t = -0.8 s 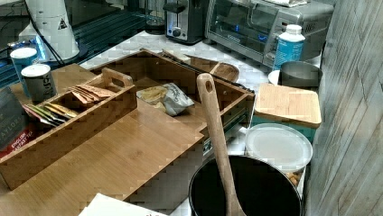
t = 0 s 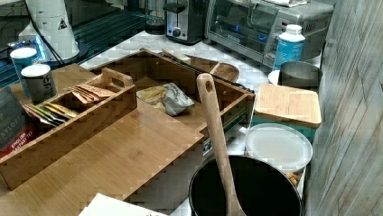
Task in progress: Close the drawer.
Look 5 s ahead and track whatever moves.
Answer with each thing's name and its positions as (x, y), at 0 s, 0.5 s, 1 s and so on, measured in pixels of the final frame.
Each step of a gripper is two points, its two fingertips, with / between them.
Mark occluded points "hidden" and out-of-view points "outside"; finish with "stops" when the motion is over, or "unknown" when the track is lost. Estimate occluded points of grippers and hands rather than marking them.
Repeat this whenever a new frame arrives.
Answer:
wooden drawer with black handle: (171, 97) (171, 97) (171, 97) (171, 97) (171, 97) (171, 97) (163, 102) (153, 108) (140, 116) (121, 127) (110, 134)
crumpled snack bag: (165, 98) (165, 98) (165, 98) (165, 98) (165, 98) (165, 98) (156, 103) (145, 108) (139, 111) hidden hidden
black robot gripper: outside outside outside (220, 40)/(224, 41) (214, 55)/(218, 56) (207, 70)/(211, 72) (198, 77)/(202, 79) (188, 82)/(193, 84) (176, 90)/(181, 92) (159, 101)/(164, 103) (148, 108)/(154, 110)

